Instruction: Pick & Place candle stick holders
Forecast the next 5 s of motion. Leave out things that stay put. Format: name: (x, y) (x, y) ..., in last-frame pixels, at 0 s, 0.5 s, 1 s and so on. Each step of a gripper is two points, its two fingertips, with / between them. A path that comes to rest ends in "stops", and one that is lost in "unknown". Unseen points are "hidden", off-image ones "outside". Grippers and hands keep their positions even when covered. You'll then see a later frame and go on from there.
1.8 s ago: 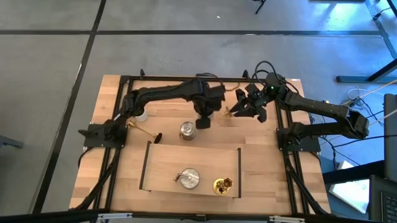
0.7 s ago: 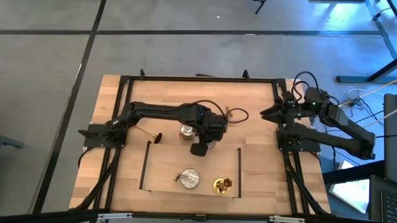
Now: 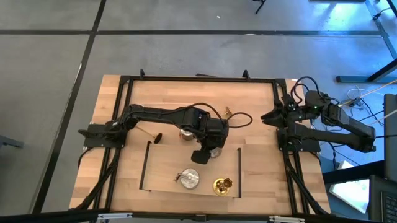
silver metal canister: (213, 150) (216, 155) (215, 158) (214, 162) (214, 162) (215, 160) (214, 161) (212, 160) stops
robot's left gripper: (215, 142)/(210, 157) (218, 146)/(212, 162) (218, 150)/(212, 164) (216, 154)/(211, 168) stops
robot's right gripper: (262, 122)/(260, 119) (258, 123)/(256, 119) (253, 124)/(252, 120) stops

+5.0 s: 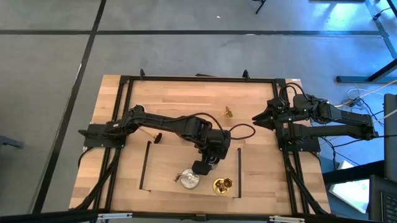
silver metal canister: (211, 159) (212, 156) hidden hidden hidden (212, 154) (212, 154) (213, 154) (216, 156) (218, 158) (220, 158)
robot's left gripper: (218, 153)/(211, 170) (224, 151)/(216, 169) (227, 146)/(219, 165) (233, 133)/(228, 153) (208, 116)/(208, 137) (198, 129)/(197, 139) (198, 140)/(198, 140) (202, 150)/(202, 150) (205, 151)/(205, 151) (209, 152)/(209, 152) (210, 155)/(210, 155)
robot's right gripper: (253, 124)/(252, 120) (253, 124)/(252, 120) (253, 125)/(252, 121) (253, 124)/(252, 121) (253, 125)/(252, 121) (253, 125)/(252, 121) (253, 126)/(252, 122) (251, 126)/(250, 122) (249, 130)/(248, 126) stops

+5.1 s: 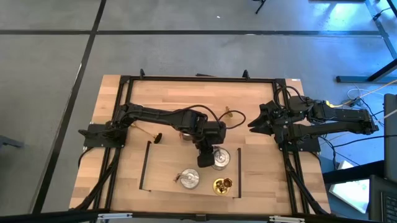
robot's left gripper: (211, 155)/(211, 155) (212, 156)/(212, 157) (212, 153)/(212, 153) (201, 132)/(201, 132) (195, 120)/(195, 120) (202, 110)/(202, 110) (205, 111)/(205, 111) (206, 113)/(206, 113) (213, 113)/(214, 113) (218, 130)/(218, 130) (194, 120)/(194, 120)
robot's right gripper: (250, 131)/(248, 127) (250, 131)/(248, 127) (250, 131)/(248, 127) (250, 131)/(248, 127) (247, 131)/(246, 127) (248, 125)/(245, 121) (238, 117)/(237, 114) (229, 116)/(229, 113) (229, 109)/(229, 106) stops

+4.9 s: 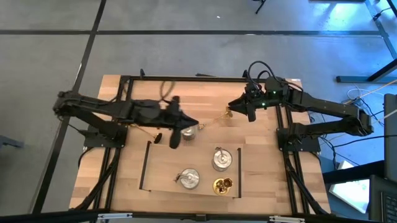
gold candlestick holder: (216, 118) (216, 118) (216, 118) (216, 118) (216, 118) (216, 118) (216, 118) (216, 119) (214, 117) (203, 103) (191, 102)
robot's left gripper: (199, 123)/(199, 123) (185, 115)/(185, 115) (186, 116)/(186, 116) (186, 117)/(186, 117) (185, 119)/(185, 120) (185, 120)/(185, 120) (185, 120)/(185, 120) (185, 120)/(185, 120) (185, 120)/(185, 120) (185, 119)/(185, 119) (179, 125)/(179, 125)
robot's right gripper: (228, 108)/(228, 105) (220, 112)/(220, 108) (221, 116)/(220, 108) (215, 122)/(213, 115) (215, 123)/(214, 116) (216, 121)/(214, 115) (218, 123)/(217, 118) (215, 123)/(215, 119) (215, 122)/(215, 122) (203, 106)/(203, 106) (187, 88)/(187, 87)

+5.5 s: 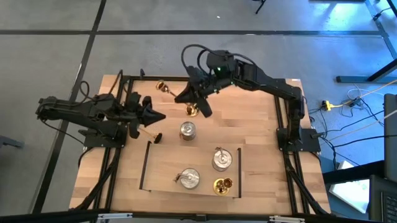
gold candlestick holder: (179, 100) (176, 121) (180, 120) (189, 116) (194, 116) (197, 116) (196, 120) (195, 120) (195, 123) (194, 127) (194, 130)
robot's left gripper: (166, 117)/(166, 117) (165, 115)/(165, 115) (165, 111)/(165, 111) (170, 110)/(170, 110) (185, 107)/(185, 109) (186, 108)/(186, 110) (197, 117)/(196, 120) (197, 117)/(196, 120) (197, 115)/(197, 118) (197, 117)/(197, 117) (196, 126)/(196, 126)
robot's right gripper: (176, 100)/(176, 99) (175, 124)/(174, 124) (175, 127)/(175, 126) (190, 113)/(190, 113) (191, 116)/(191, 116) (193, 117)/(193, 116) (191, 120)/(191, 119) (191, 121)/(191, 120) (191, 120)/(191, 119) (191, 120)/(191, 119) (191, 126)/(191, 118)

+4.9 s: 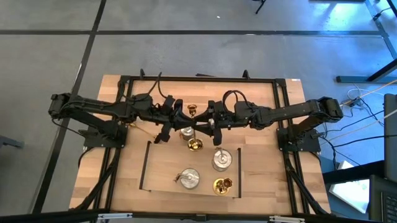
gold candlestick holder: (194, 129) (192, 134) (192, 139) (194, 144) (195, 148) (194, 150) (194, 152) (195, 155) stops
robot's left gripper: (196, 125)/(196, 125) (193, 130)/(193, 130) (193, 136)/(193, 136) (201, 141)/(201, 141) (196, 146)/(196, 146) (198, 146)/(198, 147) (197, 147)/(197, 148) (197, 151)/(198, 152) stops
robot's right gripper: (191, 124)/(191, 118) (196, 128)/(195, 120) (208, 131)/(209, 117) (219, 151)/(216, 136) (222, 158)/(219, 142) stops

